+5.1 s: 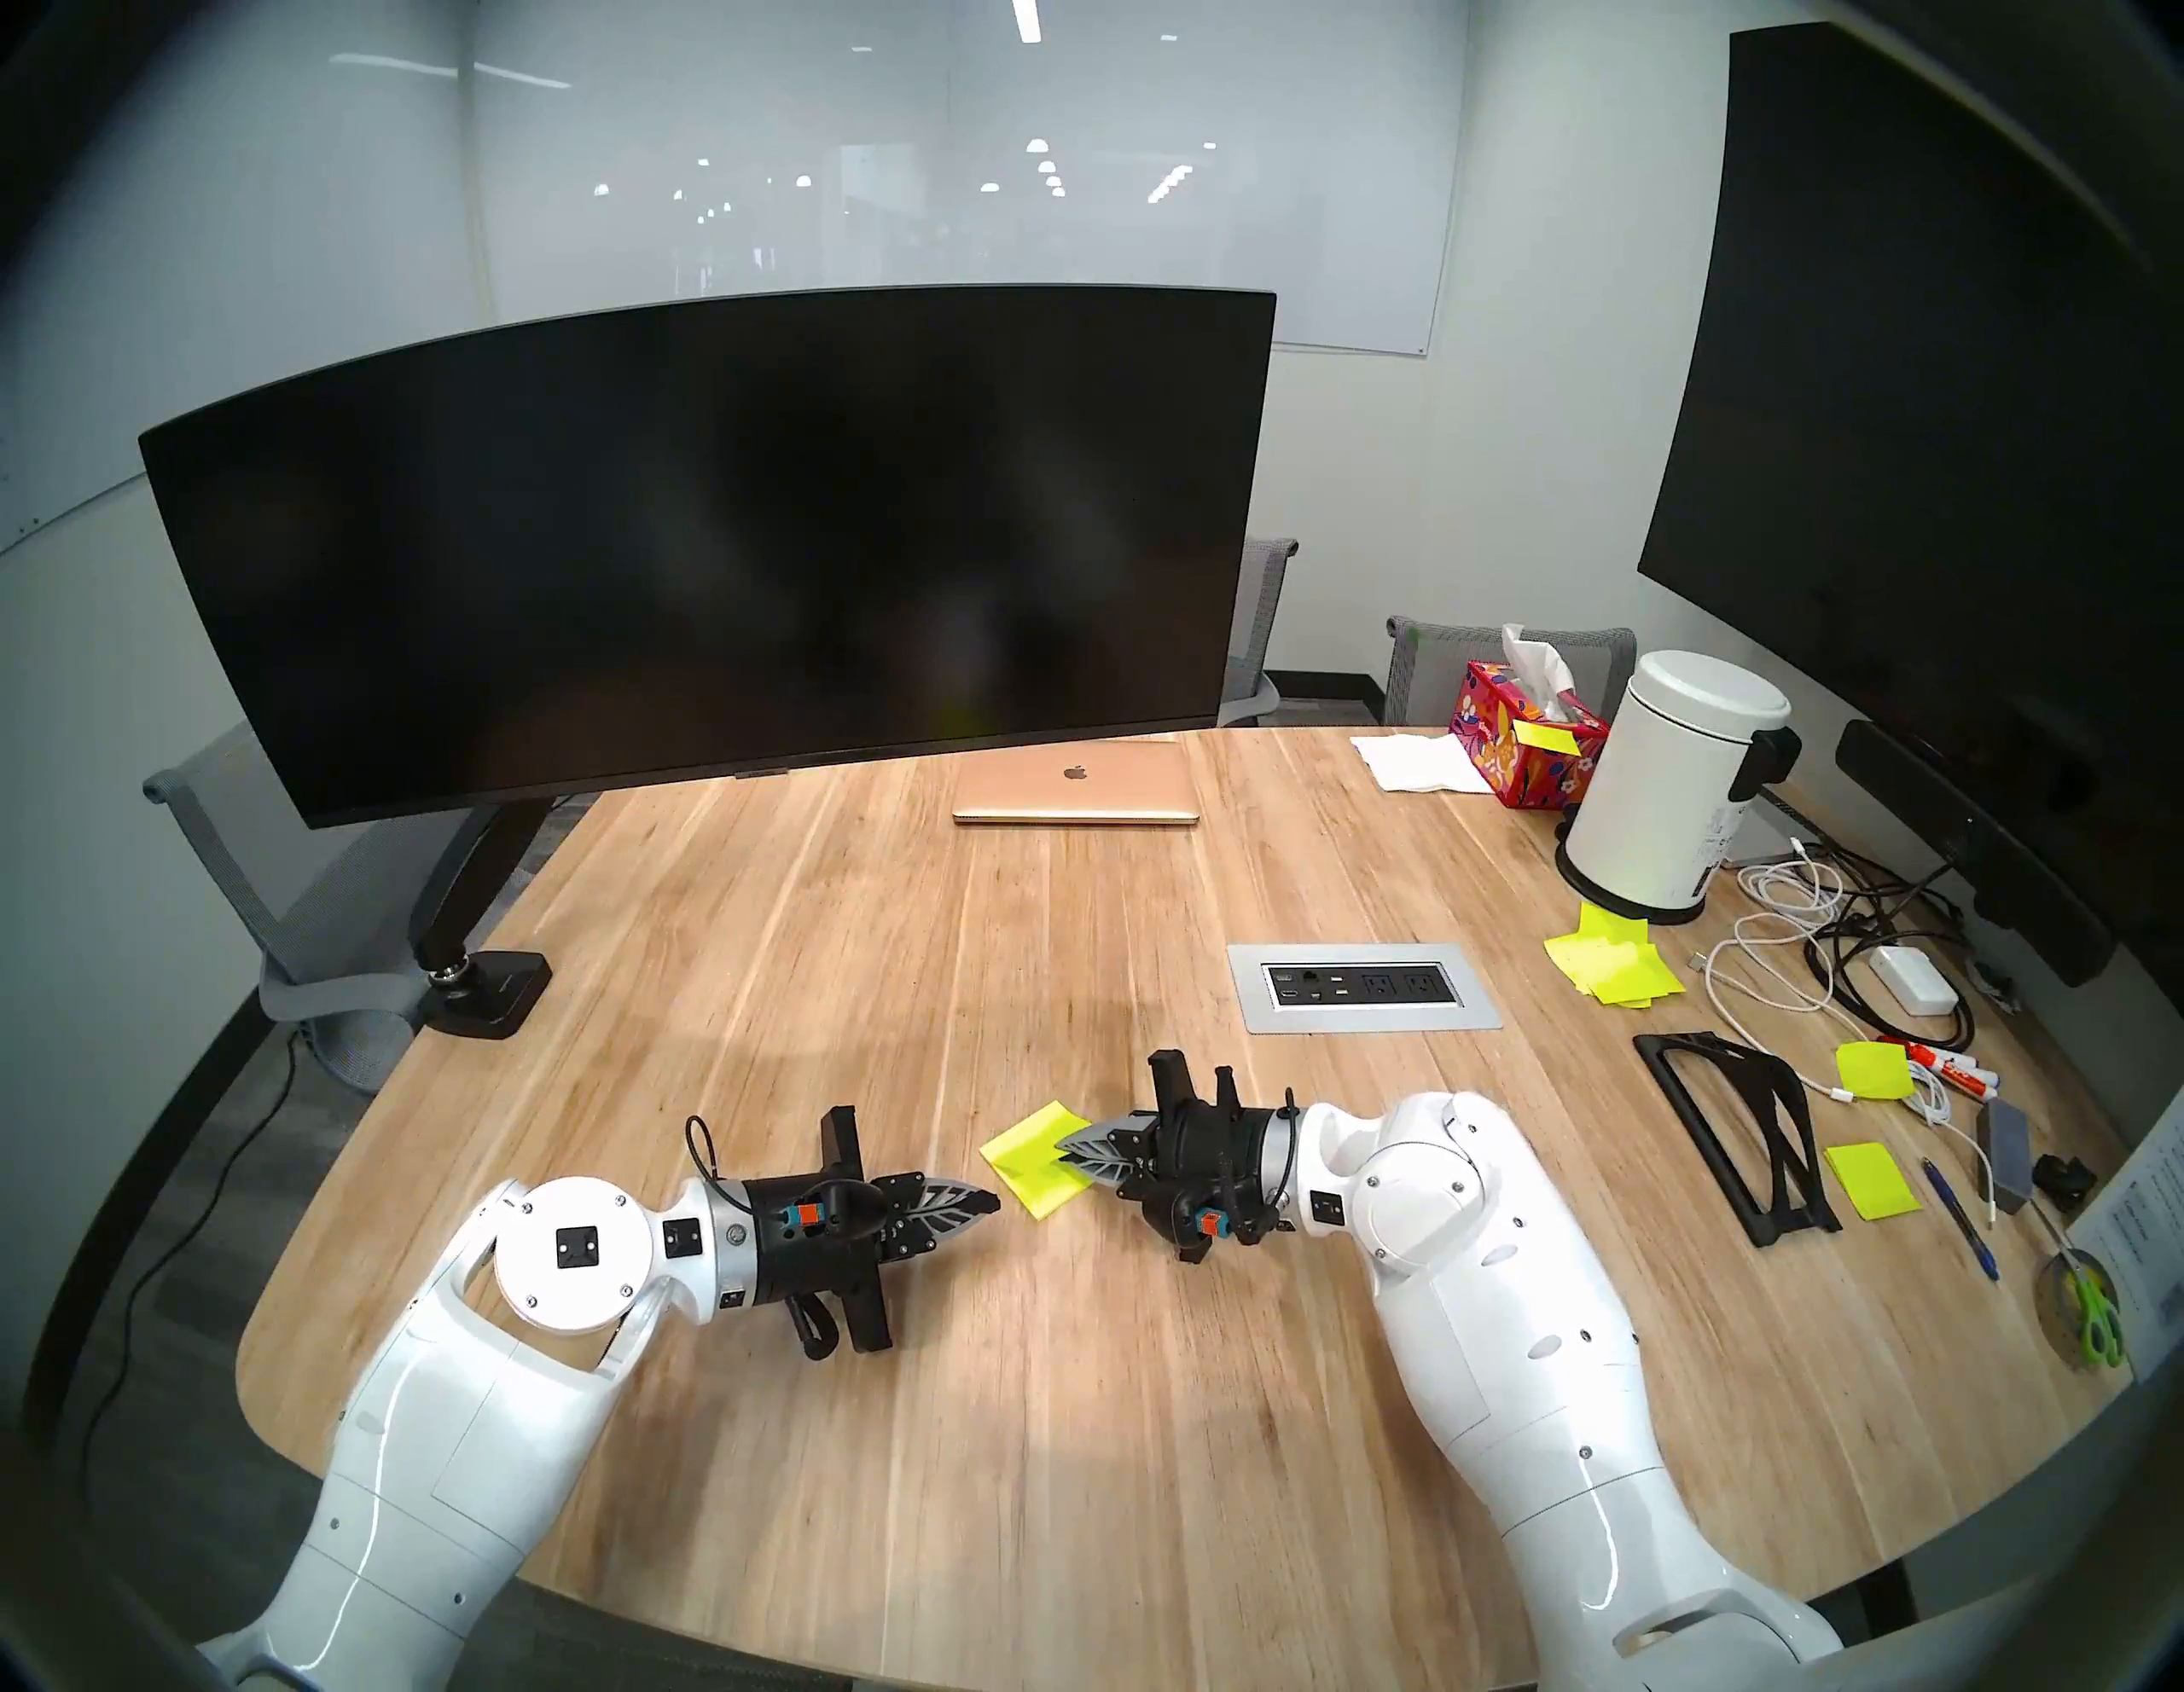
single yellow sticky note: (1037, 1146) (1034, 1146) (1031, 1146) (1027, 1146) (1024, 1146) (1021, 1149) (1022, 1134) (1015, 1073) (1020, 1060) stops
robot's left gripper: (996, 1195)/(997, 1199) (1000, 1186)/(1001, 1190) (1009, 1187)/(1010, 1191) (1014, 1195)/(1015, 1198) (1015, 1186)/(1016, 1190) (1021, 1194)/(1021, 1198) (1021, 1195)/(1021, 1198) (1020, 1195)/(1020, 1199) (1004, 1173)/(1005, 1177) (965, 1128)/(966, 1132) (936, 1049)/(938, 1053)
robot's right gripper: (1059, 1141)/(1060, 1144) (1054, 1143)/(1055, 1147) (1049, 1143)/(1050, 1146) (1046, 1140)/(1047, 1143) (1044, 1143)/(1044, 1146) (1038, 1142)/(1039, 1146) (1042, 1133)/(1042, 1137) (1045, 1077)/(1045, 1081) (1041, 1058)/(1041, 1061) (1055, 1071)/(1055, 1075) (1070, 1067)/(1070, 1071)

